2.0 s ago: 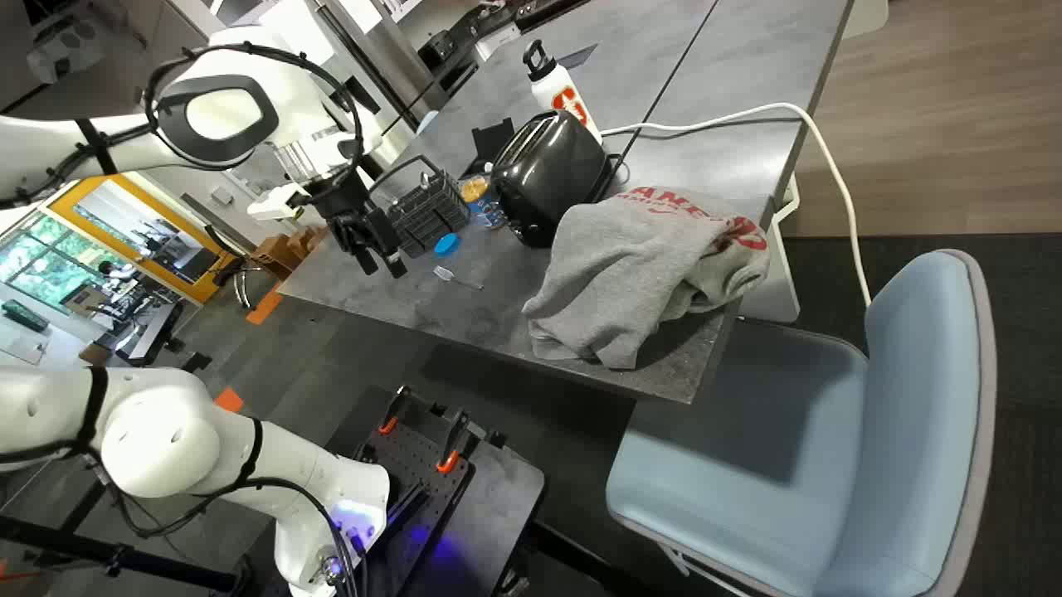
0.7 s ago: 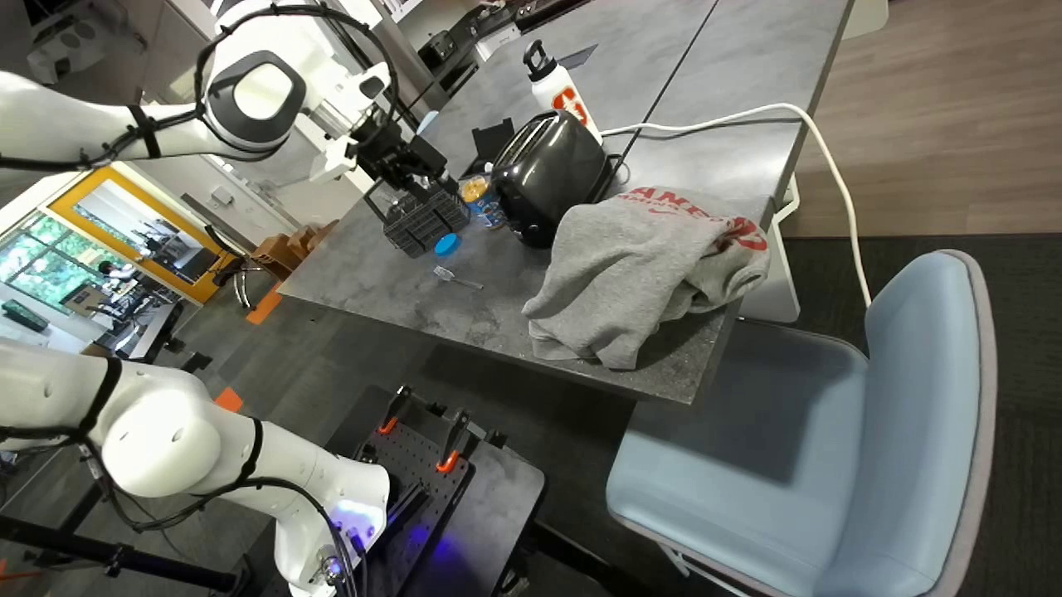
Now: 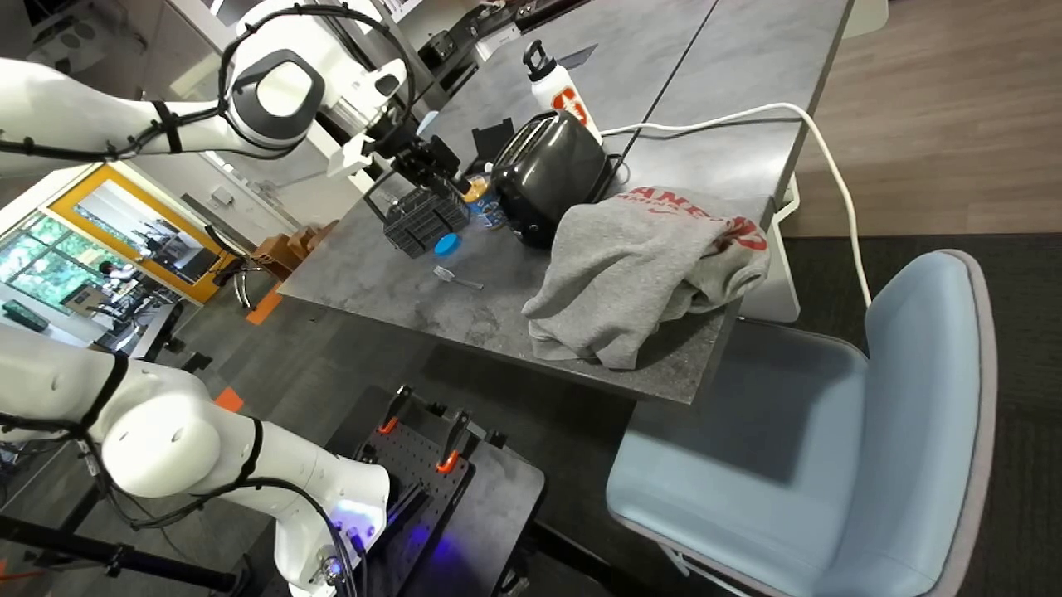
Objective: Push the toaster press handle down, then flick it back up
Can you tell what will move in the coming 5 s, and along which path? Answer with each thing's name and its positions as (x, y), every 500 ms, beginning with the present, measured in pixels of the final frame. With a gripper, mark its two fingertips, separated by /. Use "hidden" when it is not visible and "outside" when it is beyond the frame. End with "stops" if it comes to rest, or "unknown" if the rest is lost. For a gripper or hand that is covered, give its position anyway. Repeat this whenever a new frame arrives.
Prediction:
black toaster lever: (499, 197) (499, 197) (499, 197) (500, 198) (502, 202) (509, 211) stops
gripper: (468, 188)/(448, 194) (477, 188)/(471, 190) (489, 194)/(489, 194) (492, 194)/(492, 194) (498, 201)/(497, 201) (505, 210)/(505, 210) (510, 216)/(510, 216) (512, 218)/(512, 218) (508, 218)/(508, 218) (474, 209)/(474, 209) (442, 200)/(441, 200)

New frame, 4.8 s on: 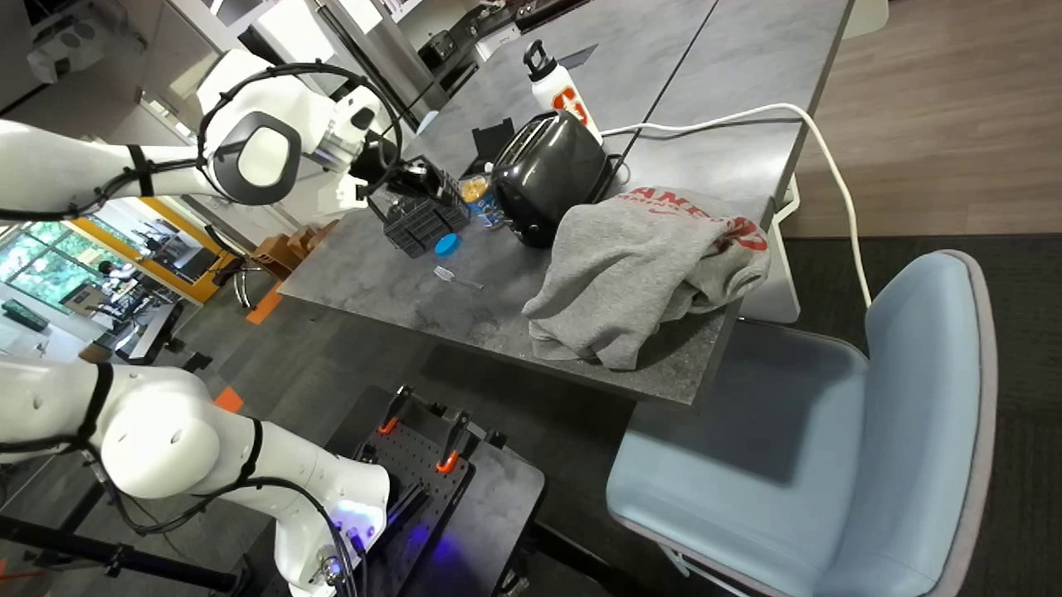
gripper: (451, 200)/(450, 200) (440, 201)/(439, 201) (448, 196)/(447, 196) (485, 208)/(485, 208) (497, 218)/(497, 218) (498, 224)/(498, 225) (504, 234)/(504, 235) (520, 230)/(520, 230) (534, 240)/(534, 240) stops

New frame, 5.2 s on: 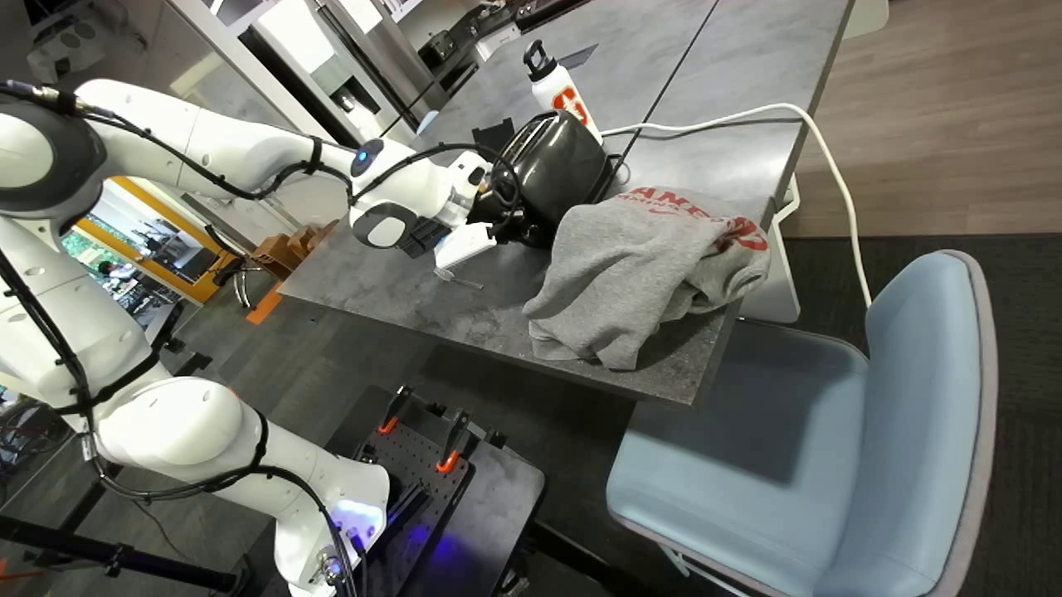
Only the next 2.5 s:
black toaster lever: (513, 217) (509, 210) (499, 197) stops
gripper: (533, 242)/(533, 242) (533, 237)/(533, 237) (533, 233)/(533, 233) (533, 233)/(533, 233) (524, 237)/(524, 237) (490, 209)/(489, 209)

